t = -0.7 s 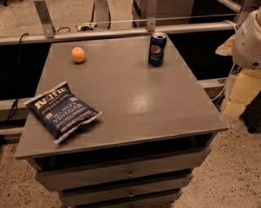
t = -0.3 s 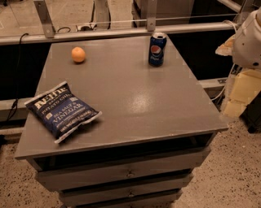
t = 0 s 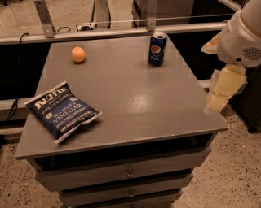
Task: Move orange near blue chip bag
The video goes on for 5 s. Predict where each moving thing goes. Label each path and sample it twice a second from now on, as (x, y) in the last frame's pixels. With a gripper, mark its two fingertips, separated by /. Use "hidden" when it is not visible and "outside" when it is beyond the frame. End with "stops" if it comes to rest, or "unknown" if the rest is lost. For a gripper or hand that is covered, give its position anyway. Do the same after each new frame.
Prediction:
orange: (78, 55) (78, 55) (78, 55) (78, 55) (78, 55) (78, 55) (78, 55) (78, 55) (79, 54) (79, 53) (84, 54)
robot gripper: (210, 112)/(203, 49) (162, 91)/(159, 38) (134, 81)/(136, 34) (116, 76)/(123, 33) (97, 71)/(109, 32) (83, 66)/(96, 33) (71, 65)/(86, 38) (64, 66)/(78, 44) (68, 63)/(77, 47) (72, 58)/(77, 48) (76, 60)/(81, 50)

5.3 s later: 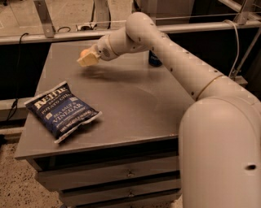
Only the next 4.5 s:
orange: (87, 57) (91, 64) (90, 68) (85, 72) (81, 75) (80, 78) (81, 82) (82, 86) stops
robot gripper: (80, 63)/(85, 52) (83, 71)/(89, 59) (81, 76)/(87, 64) (77, 80)/(82, 67) (74, 83)/(79, 70) (71, 86)/(75, 72) (74, 91)/(77, 69) (79, 95)/(84, 65) (89, 93)/(95, 63) (109, 93)/(116, 61)

